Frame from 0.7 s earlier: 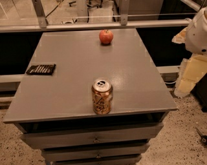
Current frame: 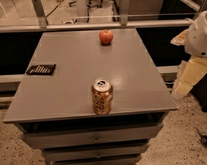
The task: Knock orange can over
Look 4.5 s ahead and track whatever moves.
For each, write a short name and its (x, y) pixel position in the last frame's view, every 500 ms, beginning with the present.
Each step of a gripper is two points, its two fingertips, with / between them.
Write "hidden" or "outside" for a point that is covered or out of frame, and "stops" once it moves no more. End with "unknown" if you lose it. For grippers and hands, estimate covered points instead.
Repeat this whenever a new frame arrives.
orange soda can: (102, 96) (102, 96) (102, 96) (102, 96) (102, 96) (100, 95) (98, 82) (100, 70) stops
robot gripper: (171, 42)/(175, 96) (157, 50)/(157, 103) (142, 59)/(139, 109) (128, 67)/(123, 115) (118, 70)/(111, 116) (109, 68)/(101, 111) (106, 55)/(94, 92) (105, 44)/(91, 77) (112, 43)/(99, 75) (123, 42)/(113, 76)

